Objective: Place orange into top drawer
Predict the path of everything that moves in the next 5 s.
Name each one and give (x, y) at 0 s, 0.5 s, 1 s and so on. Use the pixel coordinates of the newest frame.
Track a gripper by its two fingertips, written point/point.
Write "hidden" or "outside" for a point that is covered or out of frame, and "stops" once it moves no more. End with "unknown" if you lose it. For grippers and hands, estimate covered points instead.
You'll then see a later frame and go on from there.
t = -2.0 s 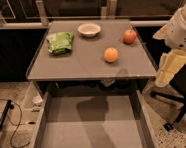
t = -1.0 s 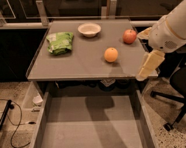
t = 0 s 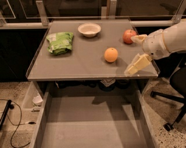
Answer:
orange: (111, 55) (111, 55) (111, 55) (111, 55) (111, 55) (111, 55) (112, 55) (112, 56) (113, 57) (124, 67) (131, 85)
robot gripper: (132, 38)/(127, 74) (130, 39)/(124, 73) (125, 41)/(117, 72) (119, 42)/(110, 70) (115, 43)/(105, 69) (110, 47)/(105, 63) (109, 49)/(105, 62) (110, 50)/(106, 63) (111, 51)/(107, 64) (120, 59)/(116, 75) (127, 75)/(124, 93)

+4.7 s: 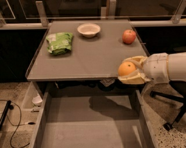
orange: (127, 70) (134, 92) (130, 105) (125, 112) (126, 112) (119, 111) (112, 109) (107, 111) (104, 113) stops
robot gripper: (124, 62)/(119, 78) (129, 82)/(126, 100) (125, 97)/(123, 114) (120, 104)/(118, 121) (122, 103)/(119, 121) (116, 103)/(113, 119) (110, 101)/(107, 116) (105, 104)/(102, 118) (102, 106)/(99, 121) stops

